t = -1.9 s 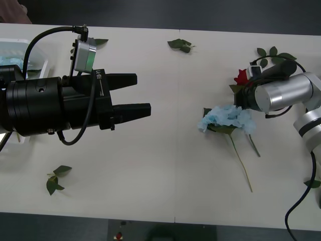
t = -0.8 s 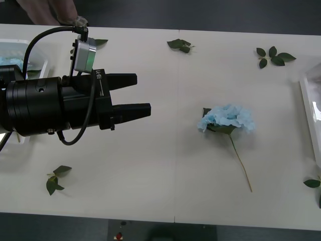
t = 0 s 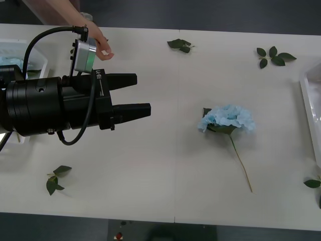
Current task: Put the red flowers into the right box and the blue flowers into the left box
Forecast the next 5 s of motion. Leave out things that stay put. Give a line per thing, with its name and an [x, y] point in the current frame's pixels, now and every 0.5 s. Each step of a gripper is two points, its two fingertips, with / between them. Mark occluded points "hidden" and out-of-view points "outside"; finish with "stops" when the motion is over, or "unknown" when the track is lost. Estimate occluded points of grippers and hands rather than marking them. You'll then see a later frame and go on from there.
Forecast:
blue hydrangea flower: [229, 134] [229, 134] [229, 134] [229, 134] [229, 134] [229, 134] [229, 134] [229, 134] [232, 128] [234, 109] [225, 78]
left gripper: [150, 109]/[136, 79] [150, 109]/[136, 79] [150, 109]/[136, 79] [150, 109]/[136, 79] [150, 109]/[136, 79] [150, 109]/[136, 79] [150, 109]/[136, 79] [150, 109]/[136, 79] [150, 109]/[136, 79] [150, 109]/[136, 79] [157, 108]/[143, 81]
right gripper: outside outside [288, 122]/[307, 123] [248, 142]/[270, 141] [232, 157]/[254, 156] [229, 160]/[250, 158] [227, 162]/[247, 159] [234, 160]/[242, 159] [240, 154]/[243, 154] [239, 138]/[242, 138] [226, 109]/[228, 110]

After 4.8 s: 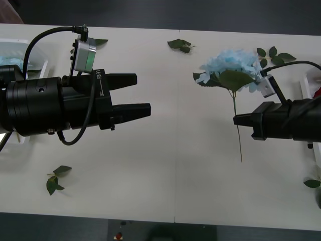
blue hydrangea flower: [232, 88] [215, 62] [198, 35] [195, 28] [196, 25] [177, 17] [158, 9] hidden hidden hidden hidden
left gripper: [150, 109]/[136, 79] [168, 106]/[153, 84] [187, 104]/[170, 89] [191, 100]/[180, 92] [193, 97]/[189, 95] [178, 87]/[175, 85] [163, 76]/[161, 75] outside outside outside outside
right gripper: [234, 120]/[236, 121] [213, 92]/[215, 93] [192, 64]/[194, 65] [187, 57]/[189, 58] [186, 54]/[188, 55] [185, 55]/[190, 56] [184, 56]/[193, 57] [212, 60]/[219, 56] [248, 66]/[250, 55] [277, 68]/[280, 61] [305, 70]/[309, 67]

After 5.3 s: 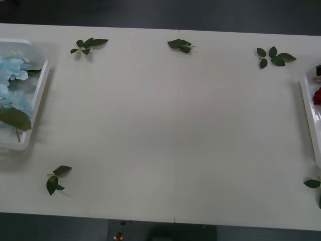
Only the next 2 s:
left gripper: outside outside [47, 94]/[30, 85] [100, 104]/[84, 87] [132, 110]/[117, 89]

